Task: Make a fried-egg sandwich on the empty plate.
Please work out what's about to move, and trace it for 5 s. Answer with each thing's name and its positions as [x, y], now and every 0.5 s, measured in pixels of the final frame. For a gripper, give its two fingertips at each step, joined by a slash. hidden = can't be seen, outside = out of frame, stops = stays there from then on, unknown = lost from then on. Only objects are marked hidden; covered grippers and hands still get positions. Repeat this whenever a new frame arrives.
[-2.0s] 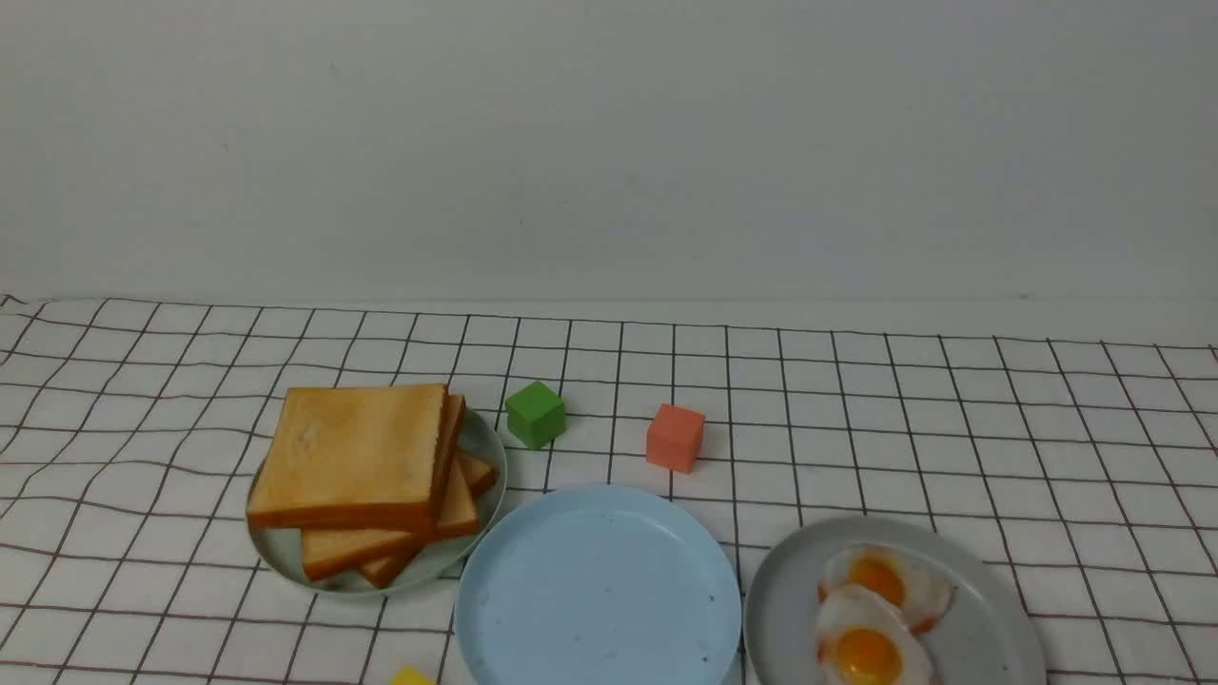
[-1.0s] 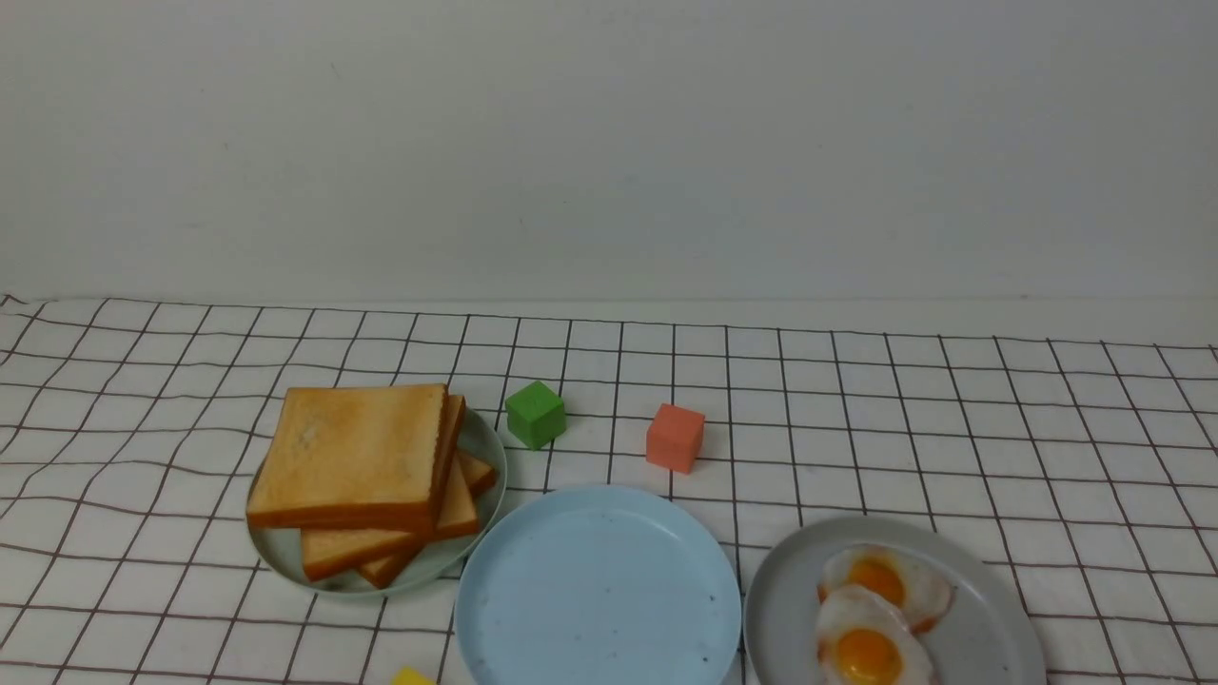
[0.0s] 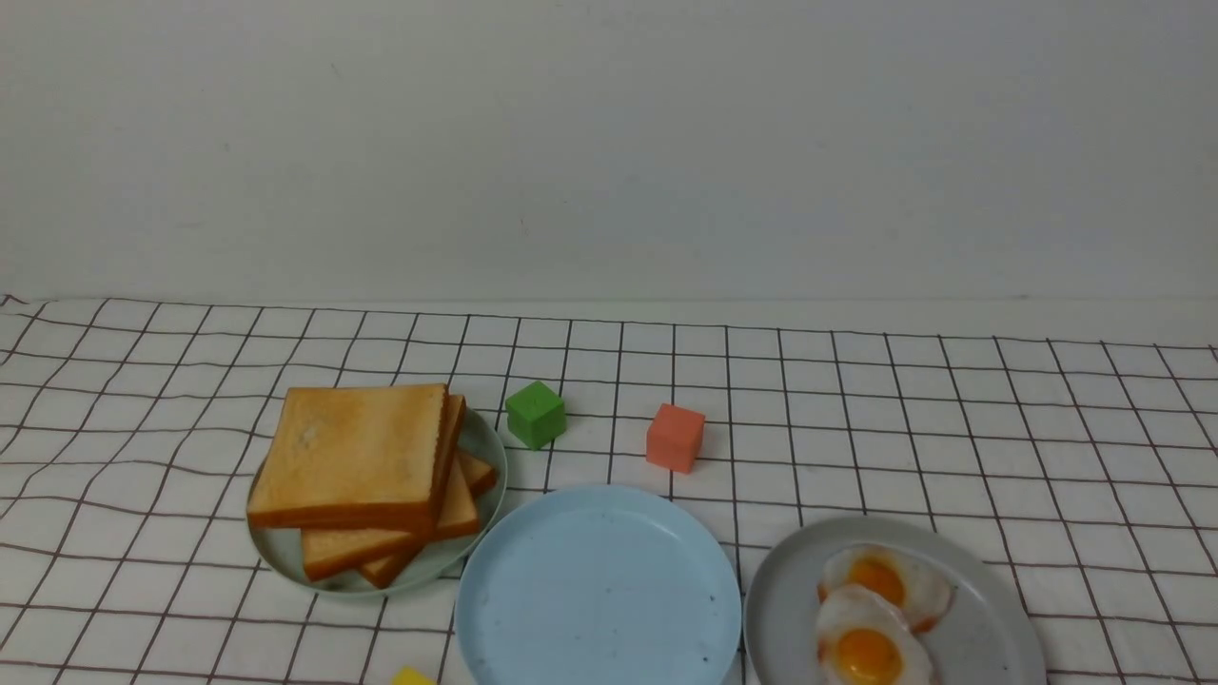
robot's left gripper: outside outside outside outside outside outside outside outside/[24, 484] [146, 645]/[189, 619] [226, 649]/[265, 624] [246, 540]/[280, 512]
robot's right gripper: outside outside outside outside outside outside outside outside [1039, 400]/[1074, 415] [897, 460]/[930, 465] [887, 524]/[935, 522]

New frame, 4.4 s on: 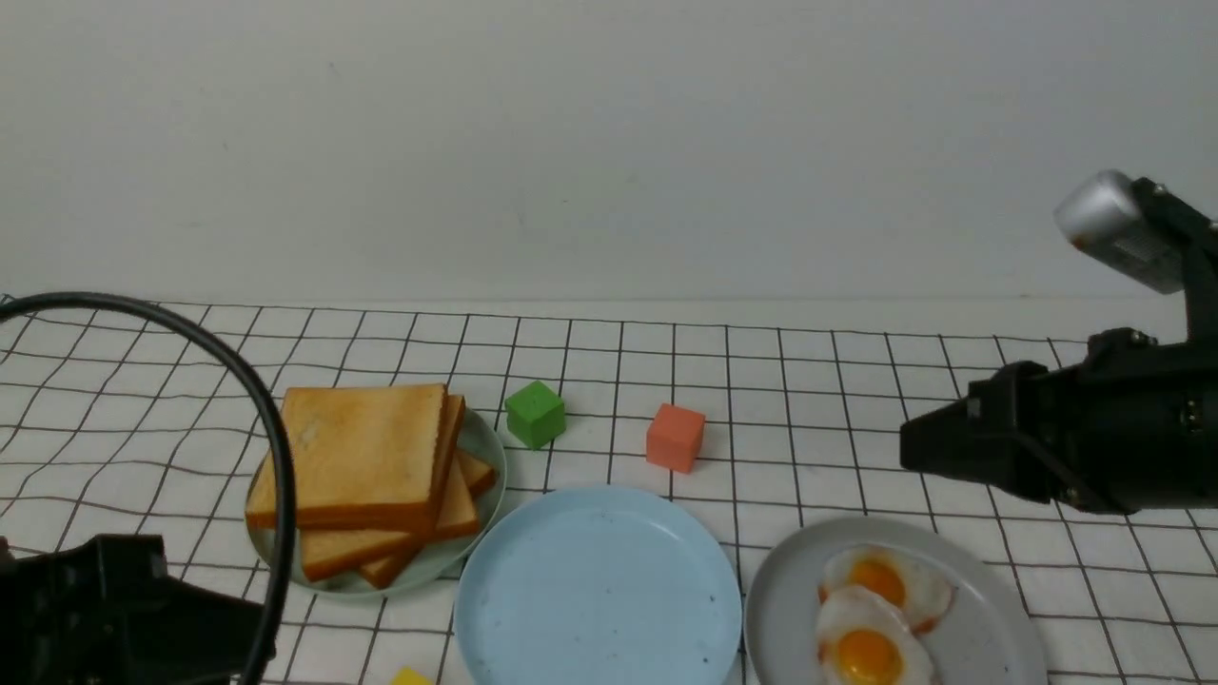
toast slice: [352, 457] [352, 457] [352, 457] [352, 457] [352, 457] [354, 458] [348, 425] [405, 409] [569, 575] [586, 586] [586, 586]
robot's left gripper: [221, 652]/[260, 626] [251, 581]/[288, 554] [215, 420]/[248, 393] [245, 399]/[286, 378] [292, 396]/[323, 374] [304, 401]/[320, 390] [307, 375]/[310, 374] [358, 324]/[361, 322] [512, 478]/[515, 477] [523, 498]/[551, 489] [486, 412]/[562, 408]
robot's right gripper: [903, 443]/[936, 449] [890, 516]/[932, 518] [872, 527]/[925, 522] [871, 560]/[923, 552] [873, 577]/[923, 566] [866, 574]/[915, 564] [866, 573]/[915, 564] [866, 578]/[915, 568] [870, 584]/[919, 573] [875, 591]/[924, 577] [898, 638]/[946, 617]

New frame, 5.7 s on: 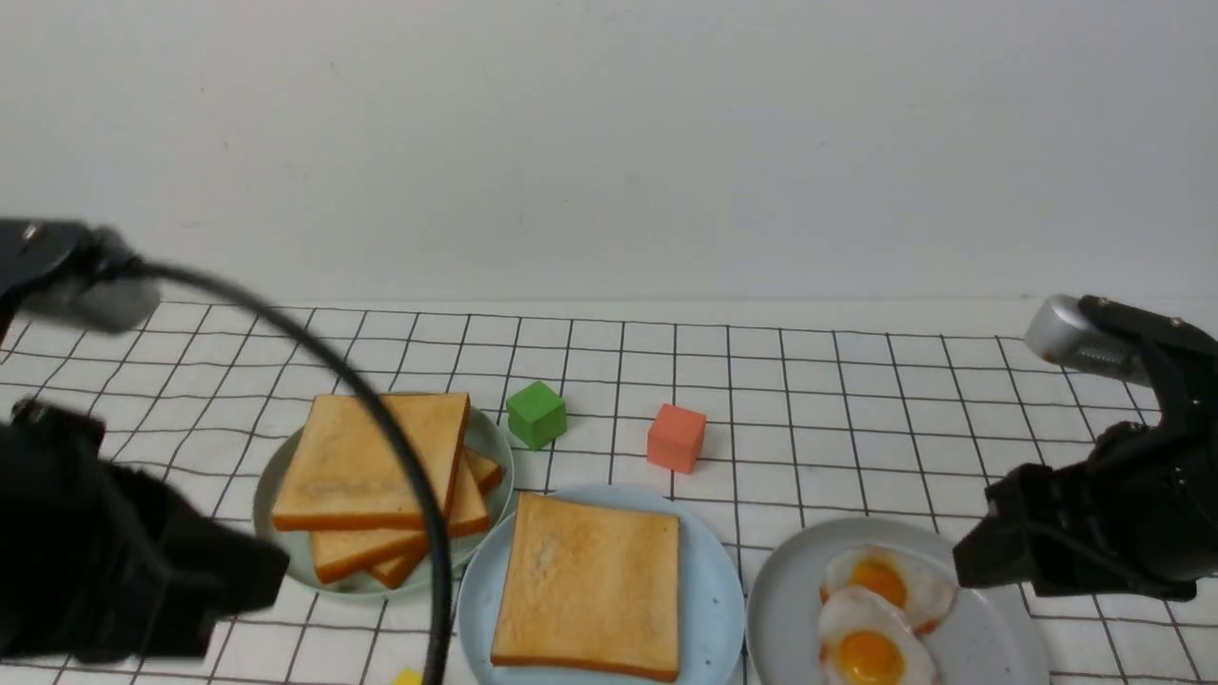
fried egg: [872, 647] [872, 647] [872, 647] [872, 647] [871, 642] [869, 620] [772, 589] [612, 552] [580, 548] stops
robot's left gripper: [276, 544]/[276, 544] outside outside outside outside outside outside outside [210, 620]/[221, 625] [303, 472]/[305, 471] [241, 500]/[283, 470]
robot's right gripper: [955, 565]/[1023, 571] [892, 620]/[950, 624] [889, 626]/[948, 634] [886, 602]/[926, 574] [879, 620]/[902, 606] [886, 612]/[892, 608] [781, 498]/[786, 497] [615, 501]/[625, 499] [624, 461]/[672, 429] [933, 502]/[993, 451] [1009, 632]/[1066, 560]

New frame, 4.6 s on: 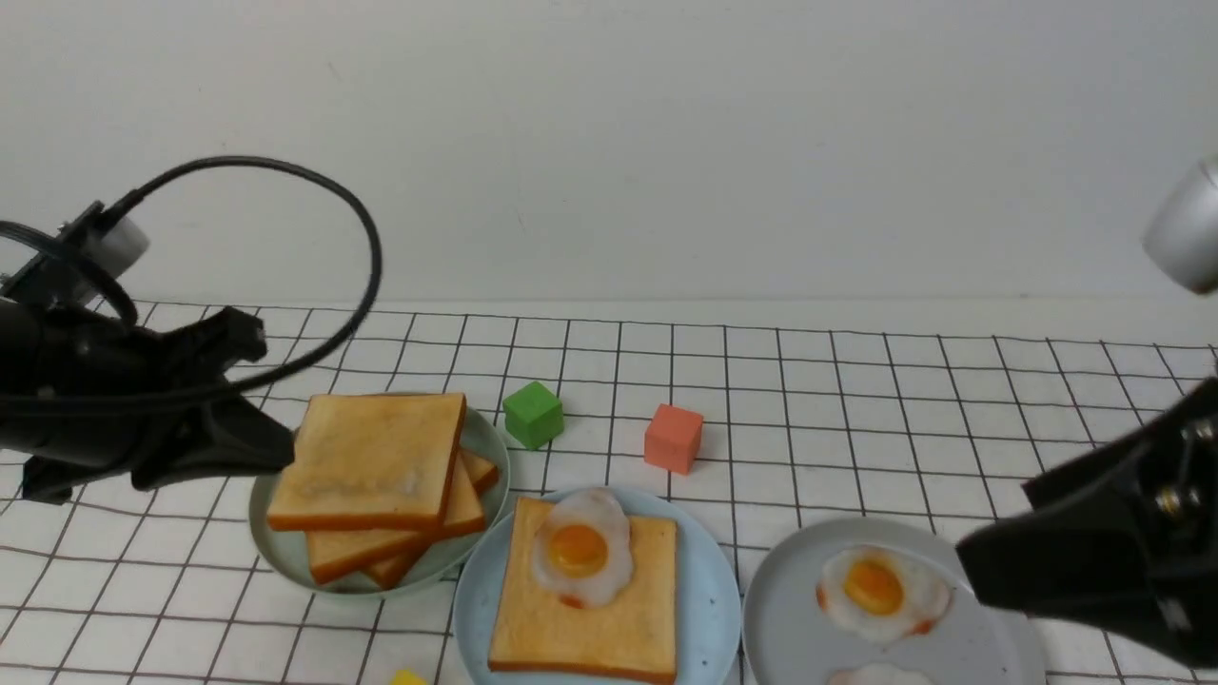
toast slice: [371, 462] [372, 462] [373, 462] [433, 410] [523, 477] [585, 570] stops
robot's left gripper: [287, 448]/[288, 447] [251, 501]/[298, 467] [295, 508]/[320, 490] [287, 406]/[295, 400] [467, 600]/[475, 595] [512, 592]/[520, 588] [494, 609]/[530, 590] [332, 487]/[391, 464] [119, 412]/[119, 412] outside outside
robot's right gripper: [966, 563]/[1024, 505] [1009, 635]/[1066, 563] [1012, 677]/[1060, 606] outside/[1060, 627] outside/[1058, 625] outside/[1062, 636] outside/[1060, 644] [1099, 666]/[1099, 666] [1172, 590]/[1173, 590] [1187, 565]/[1189, 564] [1186, 566]/[1191, 564]

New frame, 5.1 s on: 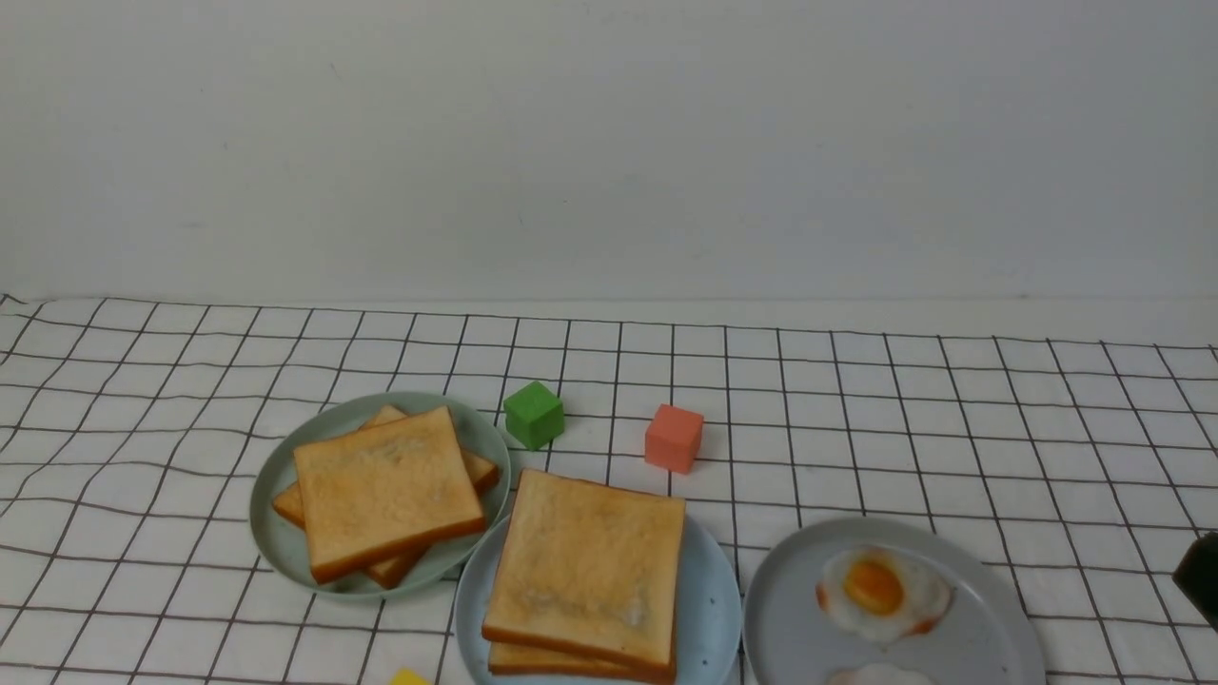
robot's right gripper: [1185, 566]/[1191, 563] [1184, 567]/[1192, 563] [1183, 567]/[1194, 561] [1182, 567]/[1197, 559] [1197, 564]/[1216, 554] outside outside outside stops

